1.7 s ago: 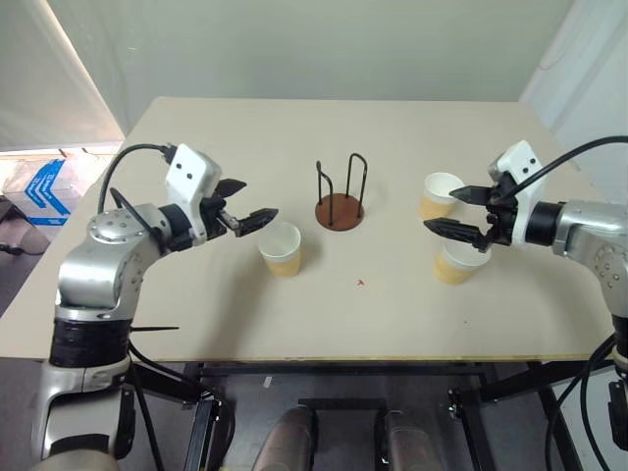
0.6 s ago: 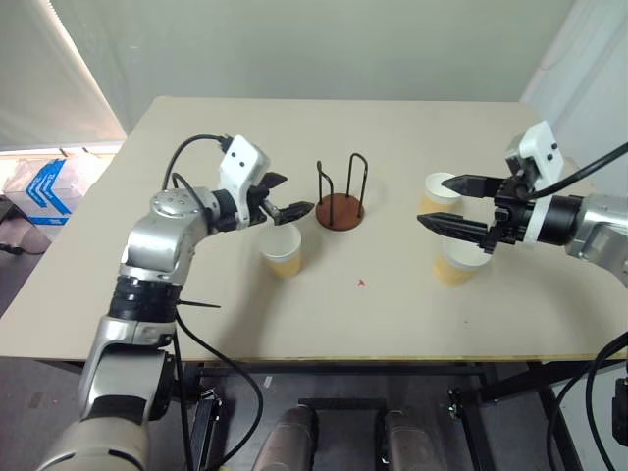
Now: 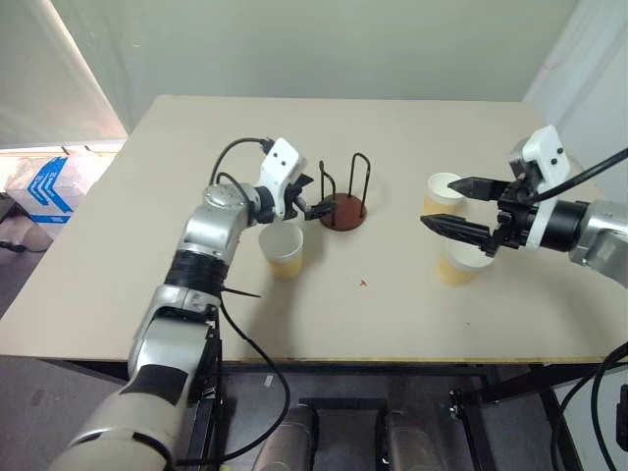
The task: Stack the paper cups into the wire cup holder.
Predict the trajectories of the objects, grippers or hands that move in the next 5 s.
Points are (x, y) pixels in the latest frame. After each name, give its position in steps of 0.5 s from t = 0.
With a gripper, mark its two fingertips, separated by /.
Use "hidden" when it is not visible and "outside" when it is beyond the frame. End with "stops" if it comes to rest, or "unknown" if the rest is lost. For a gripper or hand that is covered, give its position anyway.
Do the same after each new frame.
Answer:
wire cup holder with wooden base: (341, 197) (341, 197) (349, 203) (367, 217) (370, 251) (373, 275) stops
left gripper: (314, 180)/(338, 204) (332, 184)/(348, 203) (350, 194)/(358, 206) (367, 211)/(369, 215) (362, 246)/(364, 262) (358, 272)/(361, 300) (349, 250)/(354, 290) (324, 216)/(336, 257) (309, 202)/(325, 241) (308, 202)/(325, 241) (304, 202)/(320, 240)
right gripper: (446, 185)/(420, 218) (453, 189)/(424, 221) (466, 189)/(436, 222) (491, 186)/(457, 222) (500, 195)/(472, 240) (491, 206)/(470, 256) (488, 186)/(466, 237) (464, 162)/(446, 209) (448, 168)/(434, 206) (442, 185)/(435, 207) (437, 187)/(431, 201)

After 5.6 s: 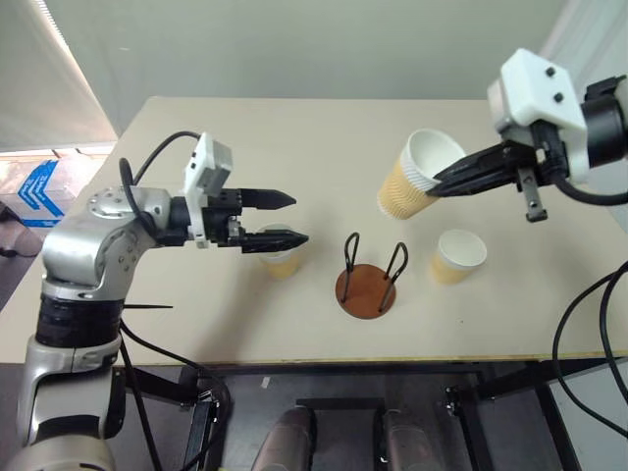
yellow and white paper cup: (420, 174) (397, 212) (386, 241) (376, 270) stops
yellow and white paper cup: (281, 249) (281, 249) (281, 249) (281, 249) (281, 249) (284, 246) (300, 228) (329, 203) (356, 221) (383, 238) (384, 257)
left gripper: (296, 201)/(309, 237) (288, 208)/(298, 246) (278, 218)/(285, 260) (268, 228)/(272, 274) (275, 243)/(274, 283) (282, 248)/(280, 274) (296, 229)/(301, 249) (322, 202)/(334, 220) (350, 222)/(357, 238) (378, 242)/(380, 257) (404, 242)/(381, 280)
right gripper: (433, 178)/(425, 193) (414, 196)/(408, 218) (409, 201)/(404, 231) (403, 205)/(401, 244) (408, 216)/(405, 255) (421, 219)/(413, 258) (450, 210)/(439, 249) (475, 205)/(462, 247) (481, 210)/(467, 252) (488, 214)/(472, 256) (488, 215)/(473, 258)

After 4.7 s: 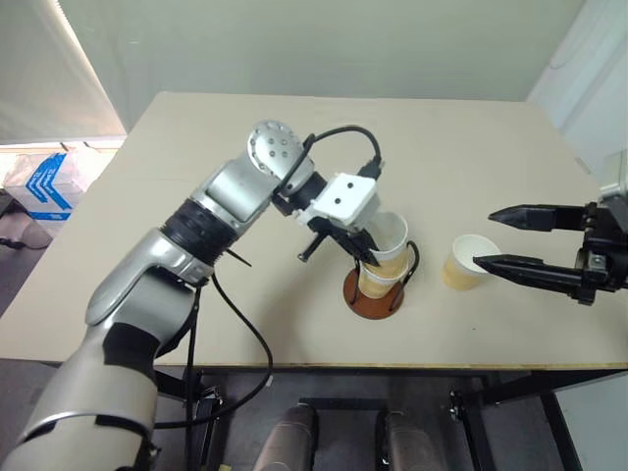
yellow and white paper cup: (385, 245) (383, 261) stops
yellow and white paper cup: (462, 258) (462, 258) (462, 258) (462, 258) (462, 258) (460, 239) (405, 205) (394, 223) (387, 237) (377, 252) (377, 252)
left gripper: (380, 250)/(380, 266) (399, 228)/(374, 274) (336, 188)/(334, 235) (298, 205)/(303, 249) (293, 209)/(299, 253) (295, 219)/(298, 264) (304, 214)/(306, 261) (302, 212)/(304, 259) (302, 211)/(304, 258) (300, 206)/(305, 252) (262, 177)/(289, 209)
right gripper: (488, 217)/(472, 259) (488, 220)/(472, 262) (483, 239)/(465, 284) (467, 245)/(456, 285) (461, 262)/(452, 285) (463, 246)/(451, 259) (415, 213)/(399, 233) (402, 231)/(391, 249) (391, 245)/(388, 265) (377, 177)/(372, 217) (484, 198)/(457, 217)

